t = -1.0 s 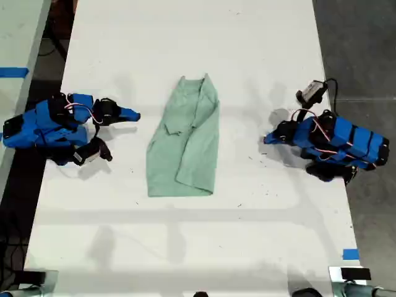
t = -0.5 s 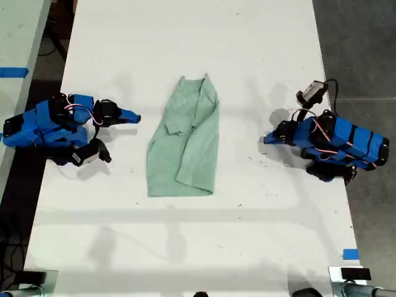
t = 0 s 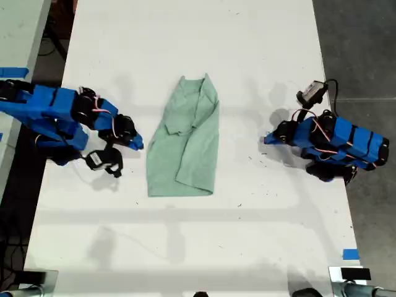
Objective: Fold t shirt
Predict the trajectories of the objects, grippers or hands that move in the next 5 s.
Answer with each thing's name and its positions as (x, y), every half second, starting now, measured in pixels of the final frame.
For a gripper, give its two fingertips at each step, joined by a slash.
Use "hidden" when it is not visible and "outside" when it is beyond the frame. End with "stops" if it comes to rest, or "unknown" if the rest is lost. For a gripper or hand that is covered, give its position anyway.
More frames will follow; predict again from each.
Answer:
mint green t-shirt: (185, 142) (185, 142) (185, 142) (181, 143) (186, 137) (189, 134) stops
robot's left gripper: (142, 145)/(142, 145) (145, 164)/(152, 164) (151, 168)/(157, 168) (151, 164)/(151, 164) (177, 158)/(177, 158) (202, 153)/(208, 153) (180, 125)/(180, 125) (143, 124)/(143, 124) stops

